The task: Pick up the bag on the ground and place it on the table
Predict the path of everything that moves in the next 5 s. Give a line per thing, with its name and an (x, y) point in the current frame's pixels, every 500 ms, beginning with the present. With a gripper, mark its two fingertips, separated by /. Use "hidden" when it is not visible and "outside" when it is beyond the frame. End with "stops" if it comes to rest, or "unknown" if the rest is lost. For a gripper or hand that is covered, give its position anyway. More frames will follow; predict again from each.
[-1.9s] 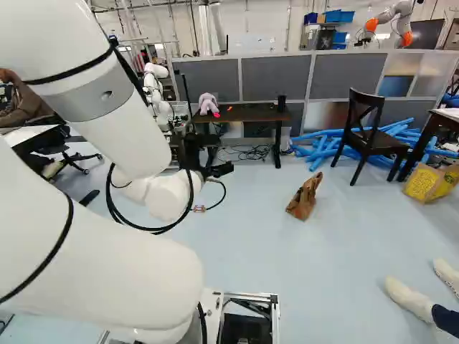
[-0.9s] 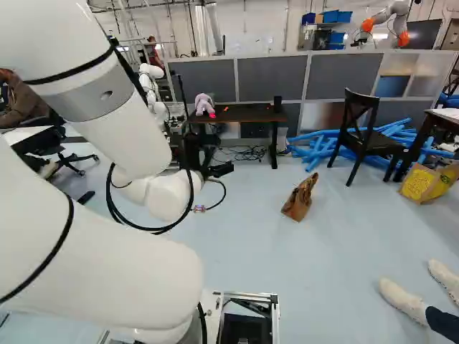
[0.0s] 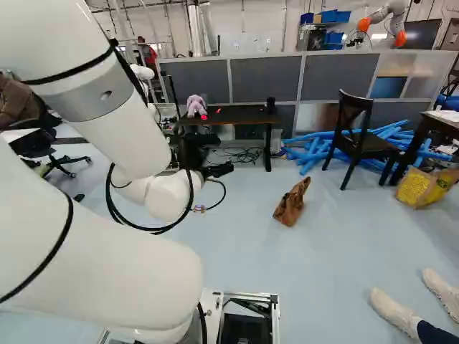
brown paper bag: (291, 204) (274, 205) (256, 206) (245, 212) (237, 223) (231, 233) (234, 244) (237, 254) stops
robot gripper: (233, 168)/(217, 162) (233, 168)/(217, 162) (233, 168)/(217, 162) (233, 168)/(217, 162) (233, 168)/(217, 162) (233, 167)/(217, 162) (234, 166)/(218, 161) (234, 165)/(219, 159) (238, 171)/(222, 165) (241, 178)/(226, 171) (246, 186)/(230, 179)

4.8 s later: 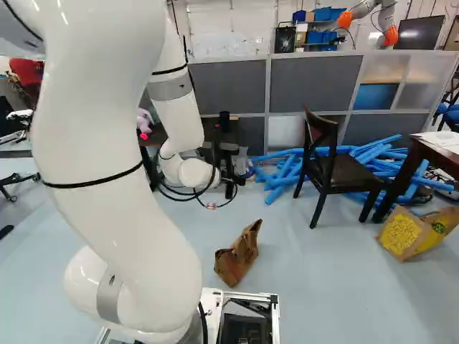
robot gripper: (244, 183)/(229, 176) (248, 191)/(233, 183) (251, 200)/(236, 191) (252, 210)/(237, 200) (251, 219)/(237, 208) (250, 227)/(235, 216) (247, 235)/(233, 222) (245, 240)/(232, 227) (245, 243)/(232, 230) (246, 246)/(234, 233) (247, 248)/(236, 236)

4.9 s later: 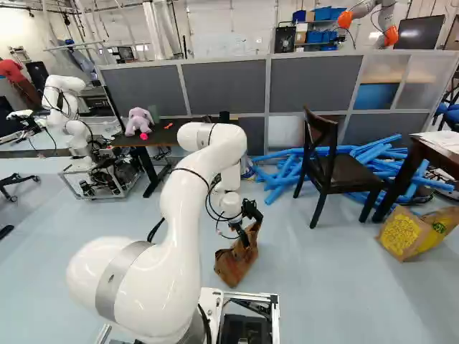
brown paper bag: (237, 257) (237, 257) (237, 258) (237, 258) (236, 257) (234, 258) (233, 259) (231, 258) (229, 257) (227, 254) (226, 253)
robot gripper: (247, 248)/(236, 235) (245, 246)/(237, 238) (243, 245)/(239, 240) (241, 243)/(239, 241) (240, 242)/(238, 239) (239, 242)/(237, 239) (238, 241)/(236, 239) (236, 239)/(234, 237) (234, 236)/(232, 234) (232, 233)/(229, 231) (230, 232)/(227, 230)

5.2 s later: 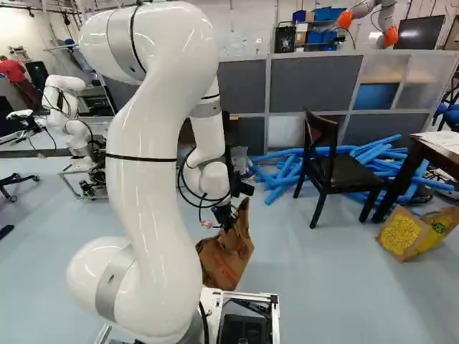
brown paper bag: (225, 253) (225, 250) (225, 247) (227, 240) (225, 232) (221, 226) (217, 220) (213, 211) (210, 201) (210, 190) (208, 179)
robot gripper: (229, 231)/(227, 229) (228, 228)/(226, 226) (228, 223)/(226, 221) (229, 215)/(227, 213) (228, 208)/(226, 206) (226, 202)/(224, 200) (224, 195)/(222, 193) (220, 188)/(218, 185) (218, 179)/(216, 177) (217, 167)/(215, 165) (216, 158)/(214, 155)

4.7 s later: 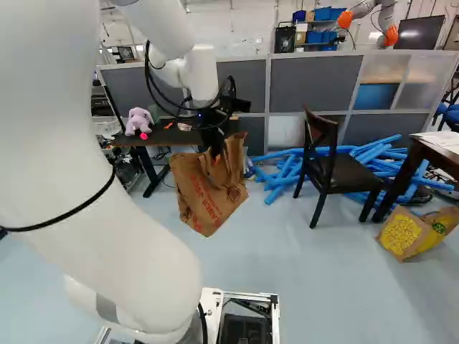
brown paper bag: (209, 185) (207, 176) (205, 168) (204, 163) stops
robot gripper: (217, 163)/(215, 161) (215, 154)/(213, 152) (213, 147)/(211, 145) (212, 142)/(210, 140) stops

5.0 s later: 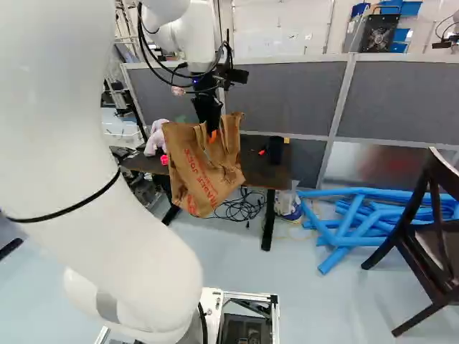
brown paper bag: (204, 163) (204, 163) (204, 163) (204, 162) (212, 156) (212, 153) (213, 150) (213, 153) (214, 157) stops
robot gripper: (212, 142)/(210, 140) (212, 142)/(210, 140) (212, 142)/(210, 140) (214, 141)/(212, 139) (219, 135)/(217, 133) (219, 132)/(217, 130) (219, 129)/(217, 127) (218, 132)/(216, 130) (218, 137)/(216, 135) (218, 139)/(216, 137) (223, 140)/(204, 134)

